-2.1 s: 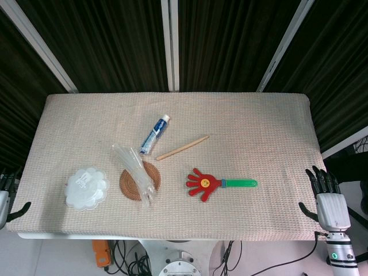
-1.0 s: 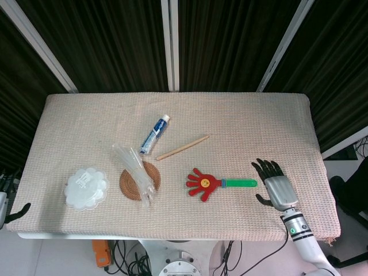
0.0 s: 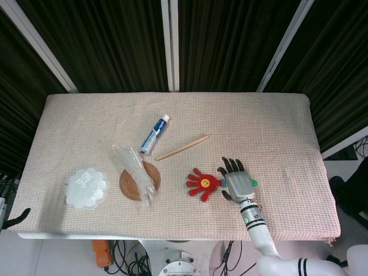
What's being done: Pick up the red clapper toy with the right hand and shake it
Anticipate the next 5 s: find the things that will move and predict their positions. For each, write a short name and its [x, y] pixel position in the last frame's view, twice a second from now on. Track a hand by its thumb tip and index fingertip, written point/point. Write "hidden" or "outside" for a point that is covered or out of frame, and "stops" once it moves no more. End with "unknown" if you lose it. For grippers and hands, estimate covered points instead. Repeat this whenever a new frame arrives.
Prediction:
red hand-shaped clapper toy: [219, 184] [219, 183] [219, 183] [219, 182] [219, 179] [217, 178] [213, 177] [213, 175] [214, 173] [215, 170] [217, 157]
right robot hand: [223, 191]/[217, 170] [222, 187]/[218, 171] [222, 186]/[218, 174] [222, 186]/[220, 177] [223, 183]/[220, 174] [220, 182]/[218, 173] [217, 181]/[215, 172] [217, 181]/[214, 172] [219, 180]/[215, 170] [220, 178]/[218, 169] [221, 167]/[219, 161]

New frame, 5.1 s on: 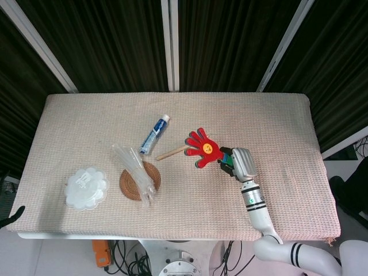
red hand-shaped clapper toy: [217, 154] [222, 143] [220, 150] [220, 150] [268, 120] [237, 138] [228, 147] [228, 139] [225, 144] [225, 162] [217, 171]
right robot hand: [221, 164]/[220, 159] [225, 152]/[223, 147] [227, 152]/[223, 145] [229, 151]/[225, 144] [257, 142]/[251, 135] [245, 148]/[241, 139] [236, 151]/[233, 142] [234, 148]/[231, 139] [230, 153]/[228, 144] [231, 164]/[227, 156] [225, 172]/[220, 163]

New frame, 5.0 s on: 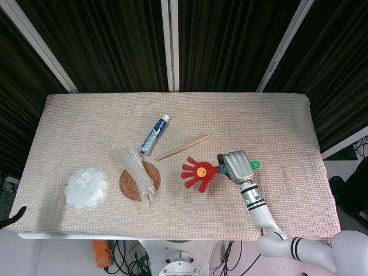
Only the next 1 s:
red hand-shaped clapper toy: [217, 171] [219, 179] [219, 179]
right robot hand: [225, 172]/[220, 163] [225, 183]/[216, 149] [247, 183]/[239, 145]

